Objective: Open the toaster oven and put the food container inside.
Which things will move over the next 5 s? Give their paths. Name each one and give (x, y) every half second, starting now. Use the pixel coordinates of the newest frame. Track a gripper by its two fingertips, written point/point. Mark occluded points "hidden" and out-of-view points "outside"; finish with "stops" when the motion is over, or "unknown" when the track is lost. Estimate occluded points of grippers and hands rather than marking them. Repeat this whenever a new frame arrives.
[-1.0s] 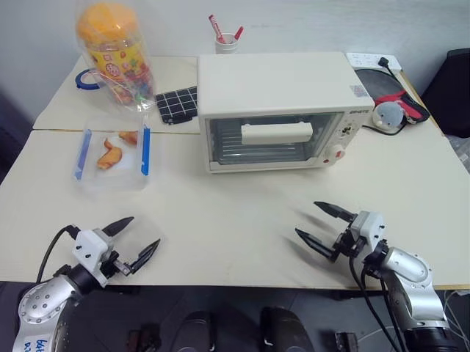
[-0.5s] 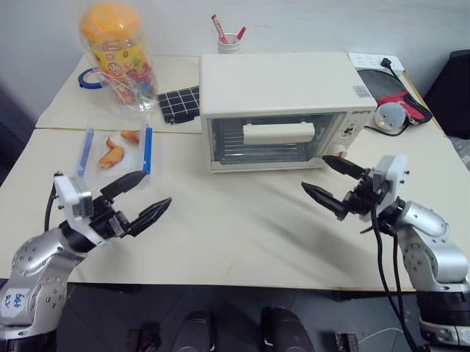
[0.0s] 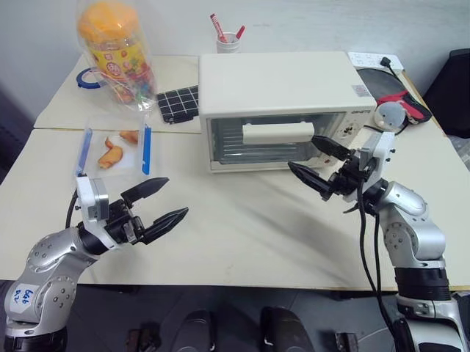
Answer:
glass toaster oven door with white handle: (272, 140) (278, 177) (278, 177) (273, 199) stops
clear food container with blue clips and chicken: (115, 155) (115, 155) (115, 155) (115, 155) (115, 155) (124, 150) (123, 150) (125, 147) (138, 169) (151, 190) (193, 200)
left gripper: (169, 179)/(189, 208) (170, 155)/(184, 174) (225, 162)/(227, 165) (232, 197)/(234, 199) (116, 188)/(148, 200) (68, 217)/(98, 205) (112, 155)/(119, 158) (123, 162)/(130, 164) (120, 169)/(125, 172) (117, 176)/(119, 179) (150, 177)/(151, 179)
right gripper: (311, 139)/(288, 163) (312, 190)/(288, 221) (308, 194)/(294, 229) (382, 221)/(355, 246) (310, 166)/(292, 205) (289, 174)/(278, 213) (300, 190)/(289, 228) (308, 192)/(294, 229) (315, 196)/(300, 231) (323, 199)/(306, 233) (341, 203)/(320, 234)

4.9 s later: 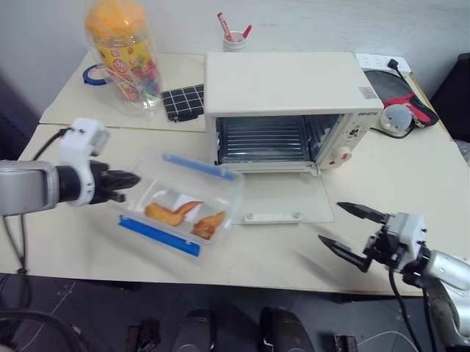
glass toaster oven door with white handle: (276, 199) (279, 199) (277, 198) (274, 197) (272, 196) (272, 196) (272, 196) (272, 196) (272, 196) (272, 196) (272, 179)
clear food container with blue clips and chicken: (181, 203) (241, 189) (259, 189) (268, 192) (273, 194) (274, 193) (273, 181) (275, 150) (274, 136) stops
left gripper: (140, 177)/(140, 180) (194, 173)/(194, 176) (213, 169)/(213, 173) (224, 166)/(224, 169) (216, 183)/(217, 188) (209, 219)/(209, 222) (235, 206)/(236, 209) (241, 179)/(243, 182) (239, 152)/(241, 154) (200, 190)/(201, 193) (180, 195)/(187, 205)
right gripper: (336, 204)/(318, 235) (358, 200)/(330, 229) (366, 198)/(335, 227) (370, 198)/(339, 225) (349, 225)/(329, 243) (303, 261)/(302, 264) (301, 221)/(299, 223) (310, 180)/(309, 182) (311, 149)/(309, 153) (338, 181)/(336, 183) (341, 188)/(338, 194)

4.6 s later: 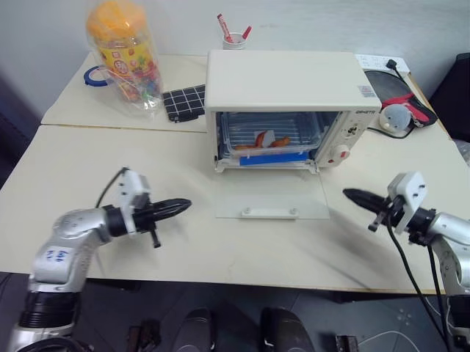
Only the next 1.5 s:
glass toaster oven door with white handle: (272, 196) (272, 175) (272, 153) (267, 136)
left gripper: (190, 201)/(192, 204) (178, 194)/(186, 206) (165, 187)/(180, 208) (164, 193)/(181, 224)
right gripper: (344, 190)/(343, 192) (340, 188)/(336, 194) (337, 185)/(330, 197) (330, 194)/(319, 219)

